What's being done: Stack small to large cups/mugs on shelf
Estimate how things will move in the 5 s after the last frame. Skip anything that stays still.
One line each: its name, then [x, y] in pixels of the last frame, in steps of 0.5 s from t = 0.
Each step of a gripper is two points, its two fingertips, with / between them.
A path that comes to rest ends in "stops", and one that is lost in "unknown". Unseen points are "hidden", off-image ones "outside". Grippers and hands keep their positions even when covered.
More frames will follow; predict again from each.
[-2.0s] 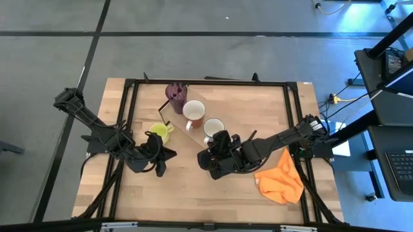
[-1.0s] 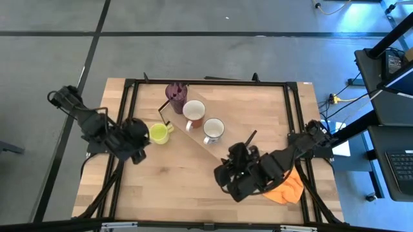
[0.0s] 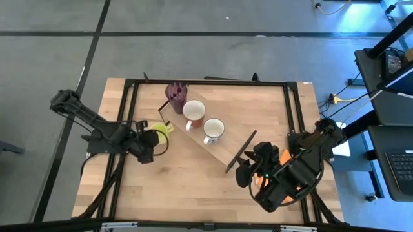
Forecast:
yellow-green mug: [161, 133] [162, 133] [161, 138] [160, 160] [160, 179] [161, 189] [161, 189] [161, 189] [161, 189] [161, 189] [167, 191]
robot's left gripper: [156, 139]/[157, 145] [159, 139]/[160, 144] [160, 148]/[160, 149] [161, 169]/[161, 169] [156, 190]/[156, 190] [156, 200]/[155, 200] [159, 197]/[157, 202] [143, 184]/[147, 188] [147, 185]/[152, 187] [150, 187]/[153, 189] [165, 180]/[165, 181]
robot's right gripper: [236, 158]/[245, 153] [236, 158]/[244, 153] [237, 159]/[245, 154] [235, 155]/[243, 151] [234, 154]/[243, 150] [231, 167]/[238, 162] [232, 168]/[239, 162] [231, 168]/[239, 161] [232, 166]/[239, 159] [234, 166]/[241, 158] [236, 168]/[243, 160]

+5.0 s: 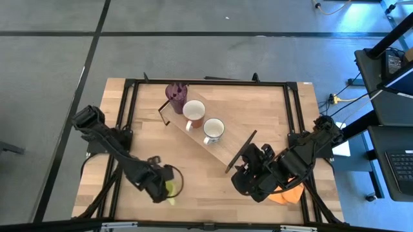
yellow-green mug: [167, 191] [166, 192] [166, 191] [167, 190] [167, 190] [170, 190] [183, 189] [191, 188] stops
robot's left gripper: [165, 180]/[165, 181] [171, 181]/[171, 181] [174, 179]/[173, 181] [162, 173]/[163, 176] [157, 180]/[159, 182] [160, 182]/[162, 184] [174, 184]/[175, 185] [181, 183]/[182, 184] [182, 182]/[183, 183] [161, 164]/[162, 165] [138, 174]/[138, 175]
robot's right gripper: [236, 168]/[243, 160] [236, 165]/[241, 161] [235, 163]/[240, 158] [236, 162]/[242, 157] [237, 161]/[244, 155] [236, 164]/[242, 159] [237, 168]/[243, 163] [240, 173]/[246, 167] [241, 178]/[246, 173] [223, 212]/[227, 210] [180, 191]/[182, 190]

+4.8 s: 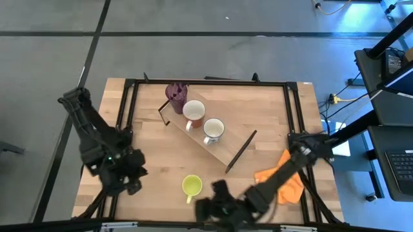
yellow-green mug: [192, 188] [192, 188] [192, 188] [192, 188] [195, 189] [201, 191] [206, 194] stops
robot's left gripper: [148, 172]/[148, 174] [130, 172]/[131, 174] [124, 167]/[125, 168] [146, 179]/[146, 180] [167, 179]/[168, 180] [184, 184]/[184, 184] [195, 191]/[195, 191] [183, 177]/[183, 178] [170, 174]/[170, 174] [159, 175]/[159, 176] [157, 175]/[158, 176]
robot's right gripper: [196, 203]/[198, 202] [185, 175]/[186, 174] [233, 169]/[233, 168] [225, 195]/[226, 194] [223, 195]/[224, 195] [222, 193]/[223, 192] [223, 192]/[224, 192] [237, 213]/[237, 213] [221, 201]/[229, 199] [212, 196]/[222, 194] [215, 196]/[221, 196]

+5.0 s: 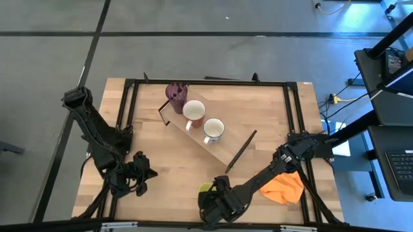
yellow-green mug: [208, 195] [209, 197] [208, 200] [218, 189] [215, 171] [214, 167] [219, 166] [220, 159] [224, 157] [223, 146] [225, 150]
robot's left gripper: [157, 175]/[158, 176] [157, 174]/[157, 175] [157, 174]/[157, 175] [155, 174]/[155, 175] [157, 172]/[157, 173] [157, 173]/[157, 173] [148, 167]/[148, 168] [144, 166]/[144, 167] [140, 164]/[141, 165] [136, 164]/[136, 164] [135, 161]/[135, 162]
robot's right gripper: [215, 196]/[221, 196] [218, 196]/[218, 196] [215, 200]/[215, 200] [226, 191]/[227, 191] [227, 164]/[227, 164] [227, 163]/[227, 163] [234, 165]/[234, 165] [234, 156]/[234, 156] [237, 155]/[237, 155] [235, 145]/[236, 145] [237, 148]/[238, 149]

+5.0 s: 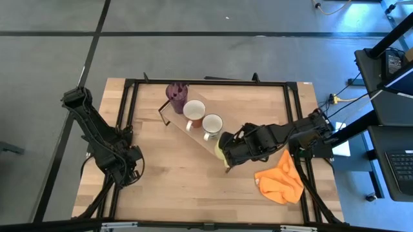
robot's left gripper: [135, 161]/[135, 162] [135, 160]/[135, 161] [134, 161]/[135, 162] [135, 163]/[136, 164] [148, 173]/[149, 174] [169, 160]/[170, 161] [177, 162]/[178, 163] [186, 170]/[186, 171] [197, 159]/[198, 160] stops
robot's right gripper: [237, 148]/[238, 149] [240, 147]/[241, 147] [238, 145]/[242, 147] [239, 141]/[244, 142] [232, 137]/[233, 137] [222, 135]/[223, 135] [241, 130]/[242, 130] [248, 132]/[248, 132] [248, 131]/[248, 131] [246, 135]/[246, 135] [235, 155]/[235, 155]

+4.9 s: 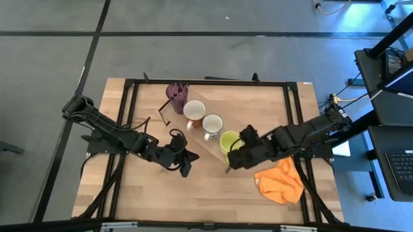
robot's left gripper: [199, 157]/[199, 157] [196, 165]/[196, 166] [194, 169]/[194, 170] [194, 169]/[194, 170] [194, 169]/[194, 170] [193, 170]/[194, 171] [198, 153]/[198, 154] [155, 165]/[154, 166] [172, 175]/[171, 176] [168, 124]/[167, 125] [166, 128]/[165, 129]
robot's right gripper: [239, 154]/[239, 154] [230, 162]/[230, 162] [227, 157]/[227, 157] [229, 154]/[229, 154] [228, 152]/[228, 152] [228, 157]/[228, 156] [235, 139]/[236, 137] [248, 167]/[247, 165] [233, 204]/[231, 202] [261, 135]/[260, 133] [275, 125]/[274, 124]

